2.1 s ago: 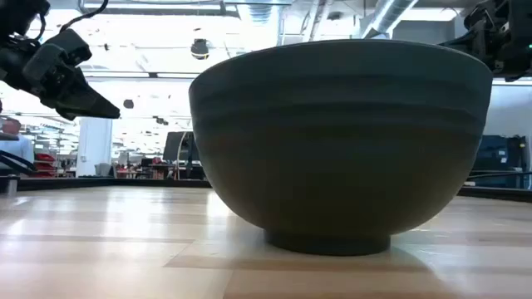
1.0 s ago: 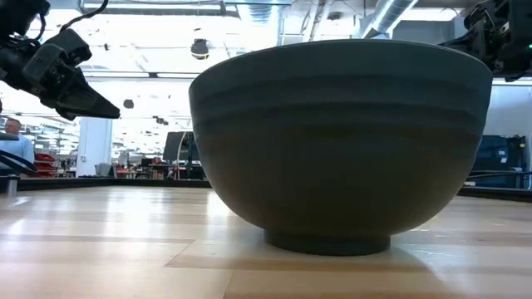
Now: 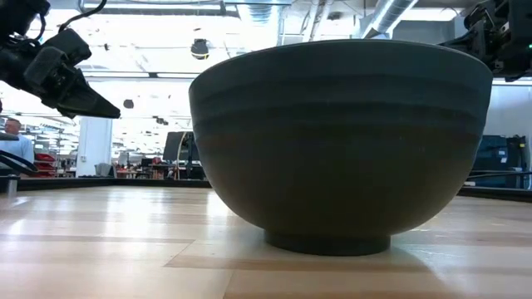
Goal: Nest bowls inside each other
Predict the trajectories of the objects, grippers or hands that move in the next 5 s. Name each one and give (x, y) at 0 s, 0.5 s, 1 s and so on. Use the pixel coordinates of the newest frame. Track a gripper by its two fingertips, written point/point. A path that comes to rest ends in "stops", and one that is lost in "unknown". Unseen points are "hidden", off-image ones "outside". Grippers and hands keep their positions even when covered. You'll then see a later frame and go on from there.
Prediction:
robot's left gripper: (120, 116)/(119, 114) (130, 96)/(131, 91) (149, 51)/(149, 43) (198, 5)/outside (221, 24)/(224, 19) (235, 25)/(236, 19) (237, 21)/(237, 17) (243, 4)/outside outside stops
robot's right gripper: (414, 57)/(407, 67) (414, 57)/(407, 67) (414, 55)/(407, 66) (437, 24)/(432, 33) (420, 21)/(423, 27) (416, 16)/(418, 24) (437, 50)/(438, 54) (406, 89)/(404, 89) (403, 128)/(402, 128) (399, 160)/(396, 158) (386, 178)/(383, 176)

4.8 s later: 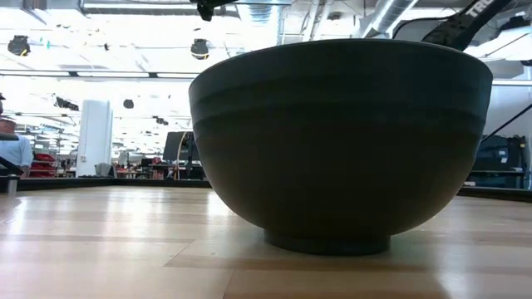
robot's left gripper: outside outside outside (244, 1)/outside (244, 2)/outside outside outside outside (236, 25)/(235, 20) (247, 43)/(244, 37) (257, 57)/(254, 52)
robot's right gripper: (387, 169)/(384, 167) (378, 173)/(378, 173) (380, 148)/(380, 148) (370, 103)/(370, 103) (358, 141)/(358, 141) (362, 139)/(360, 140) (358, 140)/(356, 142) (353, 135)/(350, 138) (327, 92)/(326, 94) (331, 57)/(332, 60) (336, 82)/(339, 83)

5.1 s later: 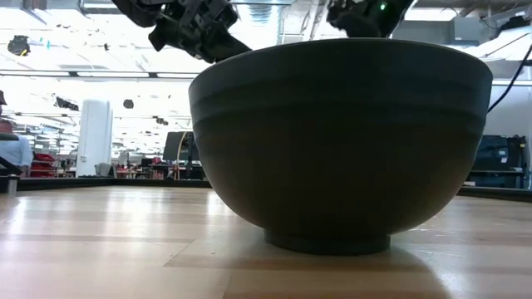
robot's left gripper: (256, 59)/(253, 54) (257, 75)/(254, 71) (250, 93)/(248, 90) (257, 137)/(255, 136) (251, 144)/(248, 143) (249, 146)/(246, 147) (246, 173)/(242, 173) (268, 145)/(267, 145) (267, 147)/(267, 147) (269, 146)/(267, 147) (273, 148)/(271, 149)
robot's right gripper: (334, 88)/(337, 89) (324, 90)/(326, 91) (312, 82)/(314, 84) (286, 43)/(289, 47) (289, 46)/(292, 50) (290, 52)/(294, 56) (290, 48)/(293, 53) (291, 53)/(295, 57) (310, 37)/(313, 42) (320, 36)/(323, 40) (322, 41)/(325, 45)

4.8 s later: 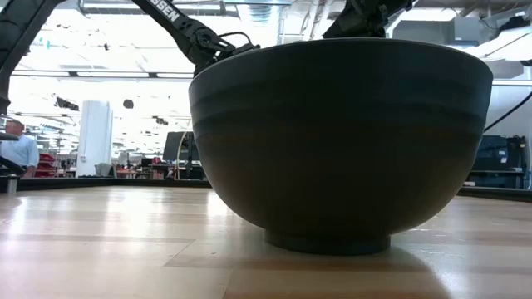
robot's left gripper: (273, 148)/(271, 149) (273, 158)/(271, 158) (271, 164)/(270, 164) (282, 150)/(282, 150) (312, 102)/(312, 102) (334, 71)/(334, 71) (352, 92)/(352, 92) (359, 112)/(359, 112) (356, 117)/(356, 117) (354, 123)/(354, 121) (367, 72)/(368, 65)
robot's right gripper: (322, 40)/(325, 44) (322, 41)/(325, 45) (323, 42)/(325, 46) (329, 37)/(331, 41) (381, 44)/(382, 48) (427, 35)/(424, 42) (464, 13)/(456, 23) (458, 21)/(451, 30) (452, 31)/(445, 39) stops

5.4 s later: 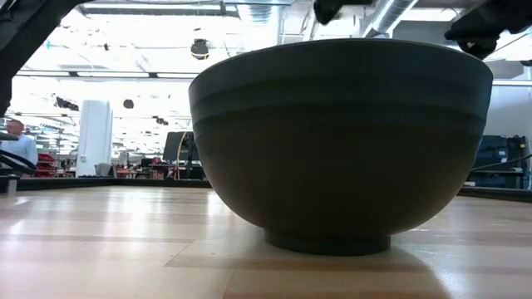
dark gray bowl: (341, 143) (341, 143) (341, 143) (341, 143) (341, 143) (341, 143) (341, 143) (341, 143) (337, 136) (349, 125) (372, 114)
robot's right gripper: (451, 32)/(444, 40) (435, 10)/(426, 21) outside outside outside outside (370, 70)/(365, 82) (352, 84)/(347, 99) (347, 118)/(341, 133) (340, 115)/(336, 131) (347, 134)/(342, 150)

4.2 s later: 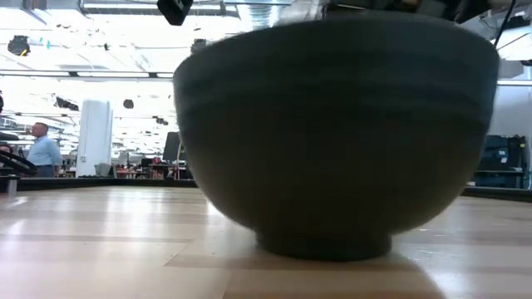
dark gray bowl: (335, 132) (358, 121) (382, 109) (381, 109) (381, 88) (375, 62) (368, 58) (360, 84) (354, 131) (346, 137) (345, 126)
robot's left gripper: outside outside outside outside outside outside (218, 6)/outside (256, 16)/(256, 13) (265, 26)/(266, 24) (258, 31)/(259, 28) (258, 29)/(258, 26)
robot's right gripper: (335, 113)/(332, 128) (348, 110)/(343, 128) (338, 134)/(334, 149) (329, 167)/(329, 168) (370, 104)/(370, 105) (371, 67)/(371, 67) (370, 72)/(370, 72) (366, 91)/(366, 91) (363, 123)/(363, 123) (354, 136)/(355, 137) (353, 125)/(354, 126)

